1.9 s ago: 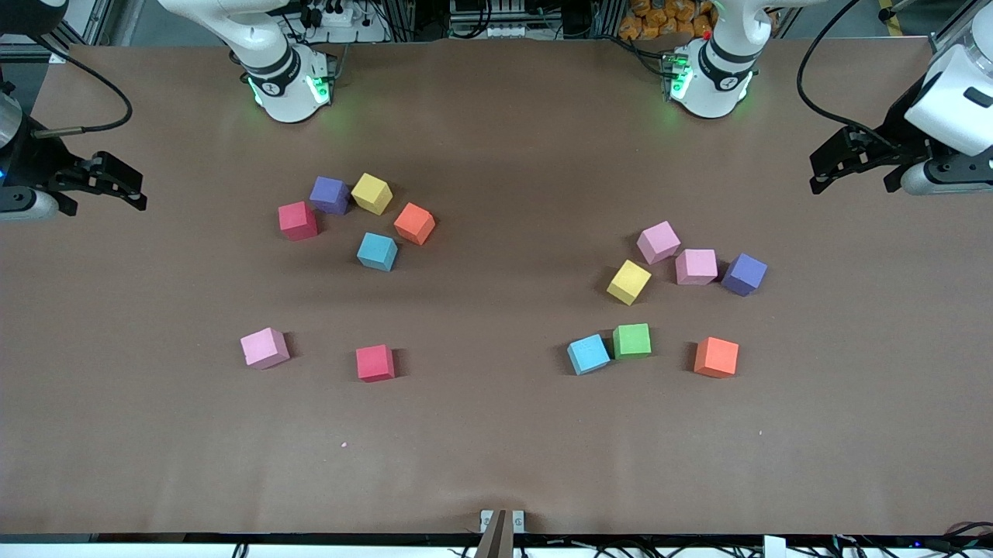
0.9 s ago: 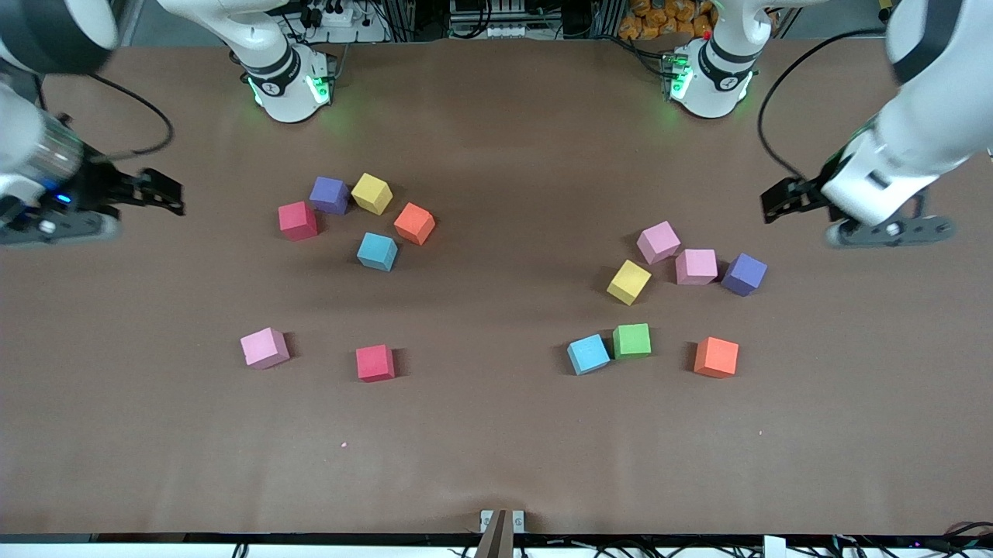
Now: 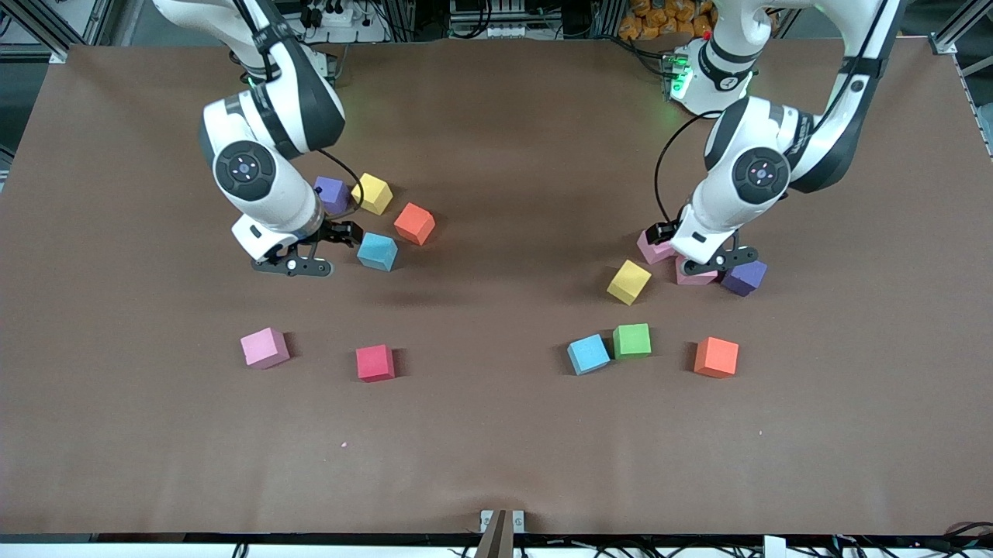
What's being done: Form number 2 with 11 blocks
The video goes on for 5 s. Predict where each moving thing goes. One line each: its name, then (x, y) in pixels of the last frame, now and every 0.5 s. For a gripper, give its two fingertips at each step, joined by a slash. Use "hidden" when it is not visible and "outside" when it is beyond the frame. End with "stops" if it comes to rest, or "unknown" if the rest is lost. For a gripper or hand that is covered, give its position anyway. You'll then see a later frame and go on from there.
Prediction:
pink block: (658, 242) (658, 242) (658, 242) (658, 242) (655, 246) (599, 240) (543, 218) (517, 195) (508, 184) (504, 183) (500, 183)
orange block: (414, 223) (414, 223) (414, 223) (414, 225) (414, 227) (416, 229) (402, 229) (384, 237) (375, 242) stops
robot's left gripper: (658, 241)/(700, 231) (645, 249)/(684, 238) (643, 247)/(681, 233) (642, 244)/(676, 232) (646, 244)/(668, 236) (589, 236)/(612, 232) (524, 211)/(547, 210) (505, 188)/(528, 186) (497, 171)/(519, 169) (489, 174)/(511, 172) (484, 179)/(511, 177)
robot's right gripper: (303, 238)/(349, 242) (357, 227)/(397, 243) (389, 217)/(421, 237) (398, 212)/(428, 233) (400, 212)/(430, 232) (407, 218)/(431, 235) (397, 217)/(415, 232) (374, 225)/(389, 243) (371, 231)/(382, 251) stops

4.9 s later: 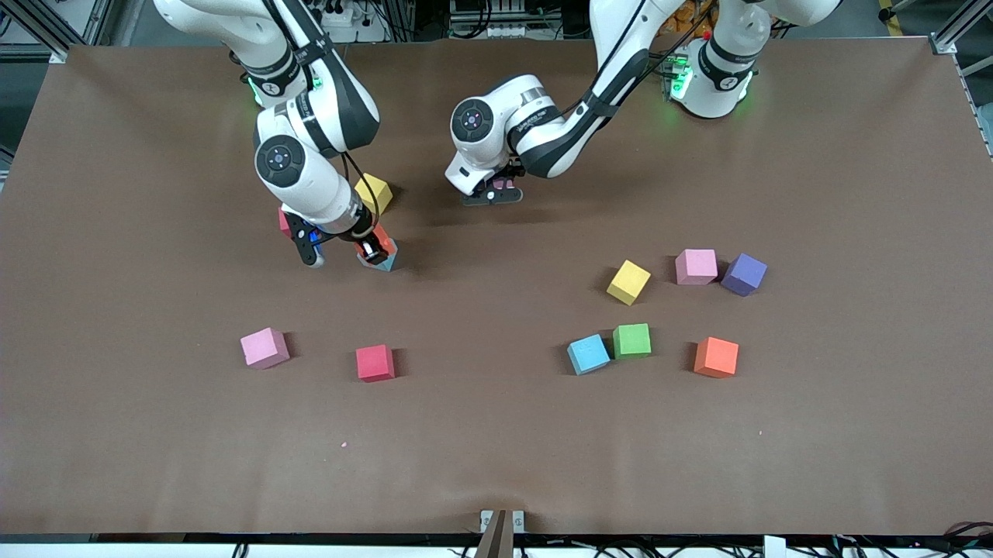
orange block: (374, 243) (381, 242) (418, 218) (436, 207) (453, 197) (462, 192) (468, 189) (470, 186) stops
pink block: (697, 267) (697, 267) (697, 267) (697, 267) (697, 267) (697, 267) (697, 267) (676, 254) (644, 235) (612, 215) (582, 209)
robot's left gripper: (485, 179)/(510, 176) (487, 190)/(526, 185) (574, 239)/(618, 228) (665, 269)/(711, 264) (687, 273)/(730, 273) (683, 269)/(726, 269) (678, 269)/(718, 269) (681, 269)/(709, 268) (653, 243)/(681, 237) (602, 218)/(626, 204) (581, 220)/(591, 196)
robot's right gripper: (373, 234)/(383, 255) (377, 234)/(386, 255) (415, 207)/(422, 229) (444, 187)/(448, 209) (459, 186)/(461, 206) (466, 183)/(466, 204) (471, 182)/(471, 203) (475, 180)/(475, 201) (475, 171)/(474, 204) (472, 160)/(472, 195) (453, 166)/(455, 203)

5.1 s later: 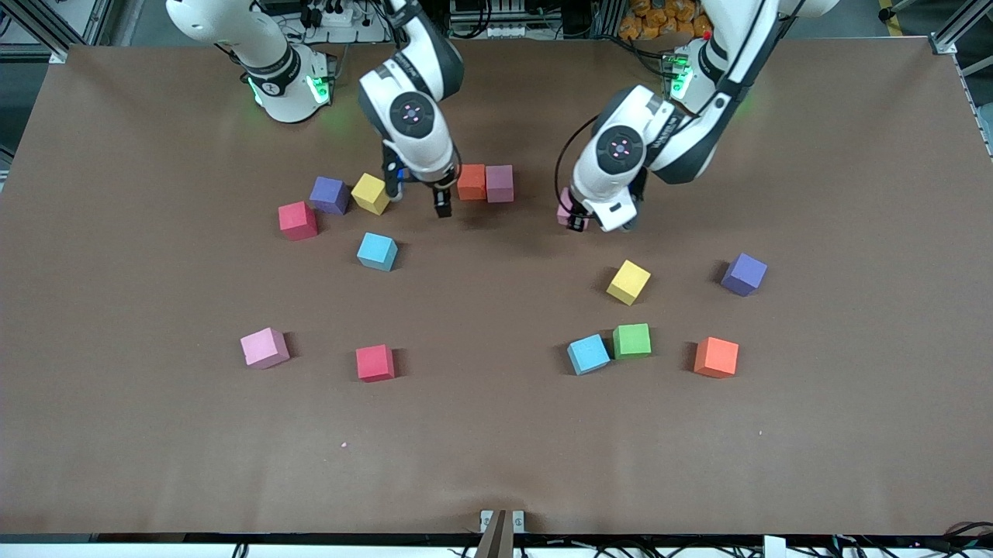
pink block: (574, 209) (552, 199) (543, 194) (537, 190) (533, 190) (527, 187) stops
light blue block: (377, 251) (377, 251) (377, 251) (377, 251) (377, 252) (377, 254) (377, 254) (377, 254) (382, 256) (437, 243) (481, 232)
robot's left gripper: (573, 221)/(579, 196) (549, 209)/(547, 185) (542, 207)/(539, 184) (537, 201)/(535, 178) (534, 202)/(532, 179) (526, 198)/(526, 175) (525, 197)/(525, 170) (523, 201)/(522, 165) (534, 202)/(536, 164) (573, 254)/(591, 216) (594, 308)/(628, 282)
robot's right gripper: (444, 171)/(447, 208) (394, 208)/(412, 243) (360, 230)/(393, 251) (342, 248)/(380, 260) (348, 252)/(386, 261) (352, 252)/(390, 258) (358, 250)/(395, 256) (358, 251)/(393, 257) (370, 253)/(393, 258) (427, 239)/(451, 244) (479, 231)/(503, 233)

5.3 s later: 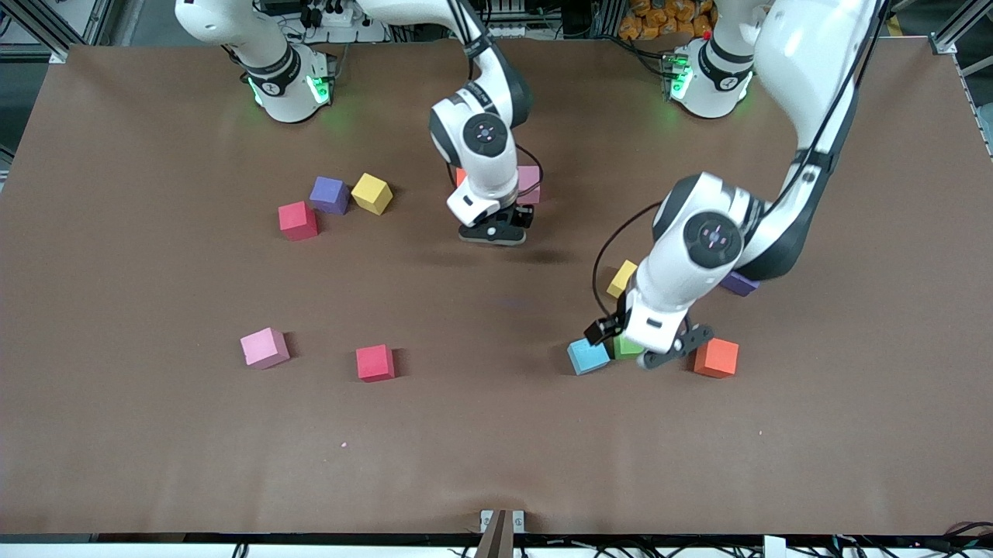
light blue block: (509, 225) (521, 216) (523, 212) (525, 210) (525, 207) (526, 204) (526, 203) (526, 203) (526, 203) (526, 203) hidden
robot's left gripper: (595, 341)/(635, 322) (583, 368)/(625, 355) (574, 364)/(615, 353) (577, 364)/(617, 353) (575, 364)/(615, 353) (570, 366)/(610, 354) (574, 364)/(600, 356) (553, 339)/(577, 332) (549, 291)/(575, 285) (521, 262)/(546, 258) (519, 254)/(544, 250)
robot's right gripper: (489, 230)/(513, 231) (504, 222)/(527, 224) (512, 213)/(535, 214) (512, 211)/(536, 212) (514, 208)/(537, 209) (506, 207)/(543, 210) (496, 220)/(535, 225) (434, 261)/(477, 266) (352, 318)/(398, 315) (340, 351)/(383, 343) (342, 369)/(385, 358)

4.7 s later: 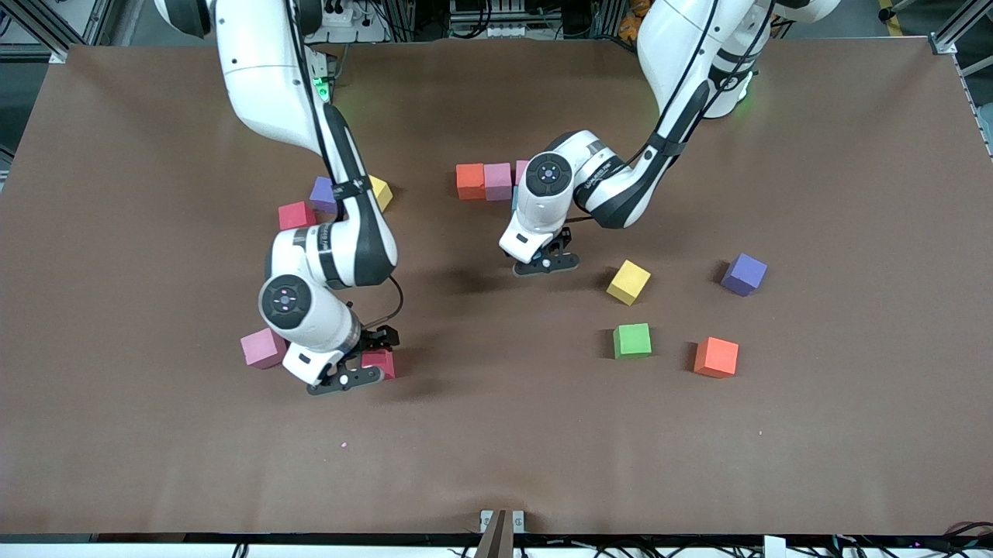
red block: (375, 363) (375, 364) (374, 366) (382, 358) (397, 334) (392, 326) (389, 322) (389, 321) hidden hidden hidden
robot's left gripper: (520, 257)/(544, 253) (517, 250)/(541, 247) (512, 245)/(537, 244) (512, 243)/(537, 243) (512, 241)/(537, 241) (513, 239)/(538, 239) (505, 241)/(543, 236) (526, 255)/(567, 245) (607, 309)/(650, 299) (651, 343)/(696, 337) (677, 359)/(722, 359)
robot's right gripper: (344, 357)/(387, 347) (340, 371)/(383, 361) (345, 374)/(385, 365) (363, 362)/(389, 355) (381, 336)/(406, 325) (374, 328)/(397, 314) (374, 328)/(397, 314) (390, 320)/(410, 305) (437, 286)/(452, 269) (450, 273)/(461, 253) (472, 258)/(476, 236)

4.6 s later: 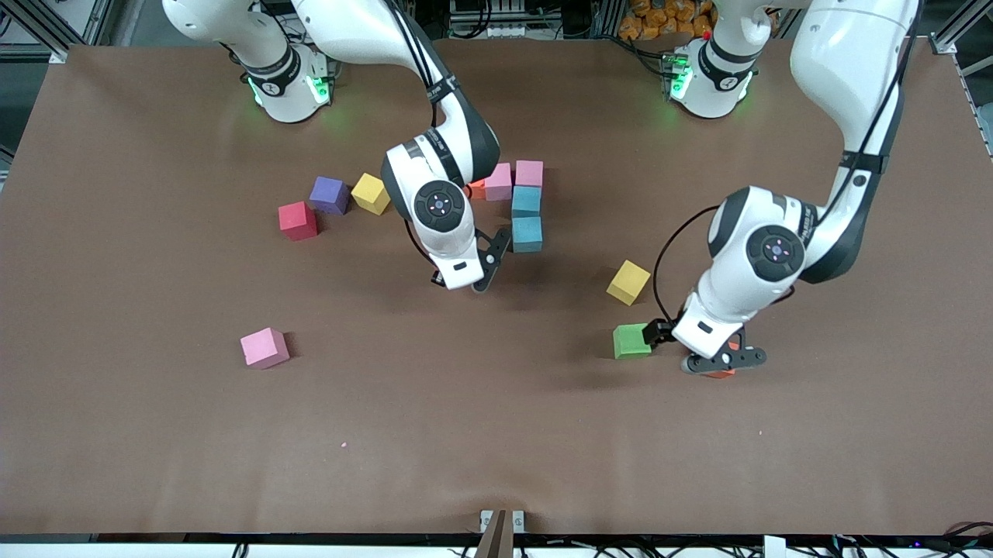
orange block: (715, 357) (715, 357) (715, 357) (715, 357) (715, 357) (715, 357) (719, 364) (715, 370) (670, 357) (599, 330) (527, 302)
robot's left gripper: (654, 346)/(698, 341) (680, 360)/(725, 361) (698, 363)/(743, 371) (698, 360)/(741, 369) (700, 360)/(743, 369) (698, 358)/(737, 367) (706, 364)/(734, 370) (710, 375)/(738, 381) (675, 367)/(703, 373) (600, 347)/(627, 343) (524, 313)/(545, 297)
robot's right gripper: (451, 272)/(461, 252) (478, 254)/(481, 233) (491, 247)/(491, 226) (497, 244)/(496, 223) (497, 245)/(497, 225) (496, 247)/(496, 224) (496, 252)/(496, 216) (491, 251)/(492, 213) (423, 306)/(436, 266) (296, 360)/(331, 327) (276, 366)/(318, 347)

